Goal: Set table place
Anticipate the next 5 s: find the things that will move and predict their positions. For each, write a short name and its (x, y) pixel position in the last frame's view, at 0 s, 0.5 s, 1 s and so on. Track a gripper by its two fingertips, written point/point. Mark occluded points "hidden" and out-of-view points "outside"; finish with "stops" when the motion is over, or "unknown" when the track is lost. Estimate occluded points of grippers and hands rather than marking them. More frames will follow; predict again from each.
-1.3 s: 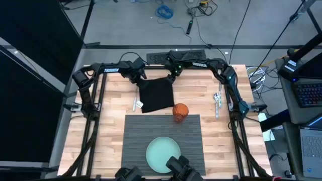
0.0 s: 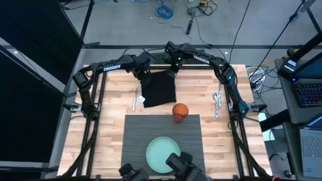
black cloth napkin: (158, 88) (159, 92) (160, 95) (161, 95) (163, 84) (164, 73) (163, 82) (164, 92) (162, 69) (162, 77) (162, 87)
left gripper: (145, 83)/(146, 82) (145, 90)/(147, 89) (146, 96)/(147, 95) (147, 99)/(148, 98) (148, 90)/(150, 89) (150, 81)/(151, 80) (150, 94)/(151, 93) (150, 104)/(151, 103) (148, 84)/(150, 83) (148, 91)/(150, 90) (148, 99)/(150, 98)
right gripper: (170, 75)/(172, 76) (171, 80)/(173, 81) (173, 85)/(174, 86) (174, 87)/(175, 88) (176, 80)/(177, 80) (177, 72)/(179, 73) (180, 85)/(181, 86) (180, 90)/(182, 91) (176, 73)/(177, 74) (178, 81)/(179, 82) (179, 87)/(180, 88)

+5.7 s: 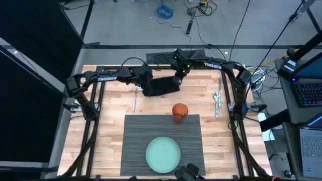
left gripper: (148, 94)/(149, 93) (148, 91)/(150, 90) (148, 91)/(150, 90) (147, 91)/(151, 90) (145, 91)/(151, 88) (145, 90)/(151, 87) (145, 90)/(151, 87) (145, 90)/(151, 87) (144, 86)/(150, 83) (143, 79)/(149, 74) (145, 78)/(151, 73)
right gripper: (176, 82)/(177, 83) (176, 79)/(177, 80) (175, 79)/(177, 80) (175, 78)/(178, 80) (175, 75)/(181, 78) (175, 75)/(181, 78) (172, 78)/(178, 82) (170, 77)/(175, 81) (172, 73)/(178, 76) (178, 68)/(185, 71) (180, 70)/(187, 73)

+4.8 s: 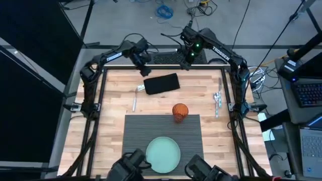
black cloth napkin: (162, 84) (162, 84) (162, 84) (162, 84) (162, 84) (162, 84) (161, 84) (160, 82) (156, 85) (149, 91) (140, 107)
left gripper: (144, 76)/(150, 71) (146, 79)/(152, 75) (147, 82)/(154, 78) (147, 84)/(153, 81) (147, 84)/(153, 81) (148, 84)/(152, 82) (149, 83)/(151, 82) (152, 80)/(153, 79) (148, 86)/(149, 85) (140, 97)/(142, 96) (131, 119)/(132, 118)
right gripper: (181, 67)/(188, 70) (179, 74)/(185, 76) (178, 79)/(182, 81) (177, 79)/(181, 83) (174, 79)/(178, 84) (173, 82)/(176, 86) (172, 84)/(173, 85) (172, 79)/(173, 81) (170, 83)/(171, 84) (166, 90)/(167, 91) (156, 103)/(157, 104)

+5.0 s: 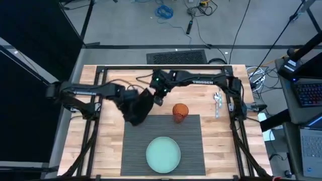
black cloth napkin: (140, 107) (135, 121) (138, 132) (139, 136) (139, 140) (137, 144) (137, 149) (136, 151) stops
left gripper: (131, 119)/(132, 118) (127, 135)/(128, 133) (130, 147)/(132, 146) (131, 152)/(132, 151) (131, 153)/(132, 152) (128, 157)/(129, 156) (132, 162)/(134, 160) (132, 156)/(135, 153) (131, 148)/(135, 143) (132, 141)/(137, 136) (133, 140)/(137, 135)
right gripper: (156, 103)/(157, 104) (150, 116)/(151, 117) (150, 123)/(152, 124) (152, 126)/(153, 127) (149, 124)/(155, 126) (147, 108)/(156, 111) (153, 101)/(164, 105) (157, 96)/(168, 99) (160, 90)/(170, 94) (165, 87)/(175, 90) (167, 87)/(178, 90)

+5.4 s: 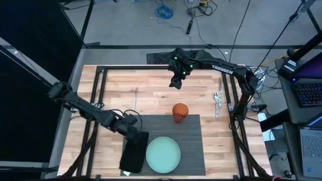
black cloth napkin: (134, 152) (133, 149) (131, 146) stops
left gripper: (135, 139)/(137, 136) (132, 137)/(133, 135) (130, 134)/(131, 133) (129, 136)/(132, 132) (127, 140)/(132, 134) (126, 148)/(131, 142) (126, 155)/(131, 149) (126, 161)/(131, 154) (129, 161)/(134, 155) (131, 162)/(135, 156) (132, 162)/(135, 157)
right gripper: (169, 86)/(179, 89) (169, 87)/(179, 89) (170, 87)/(180, 89) (170, 87)/(180, 89) (170, 87)/(180, 89) (170, 86)/(180, 89) (171, 85)/(181, 88) (171, 85)/(182, 88) (173, 86)/(184, 89) stops

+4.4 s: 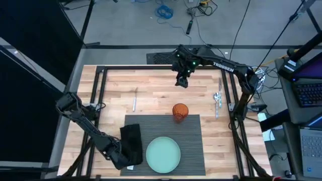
black cloth napkin: (131, 146) (132, 146) (132, 146) (132, 146) (131, 149) (130, 149) (127, 150) stops
left gripper: (130, 162)/(135, 156) (132, 162)/(135, 157) (133, 161)/(136, 157) (133, 160)/(135, 158) (130, 163)/(131, 161) (127, 163)/(128, 161) (125, 165)/(126, 163) (124, 166)/(125, 163) (122, 168)/(126, 162) (121, 167)/(125, 161) (124, 160)/(130, 154)

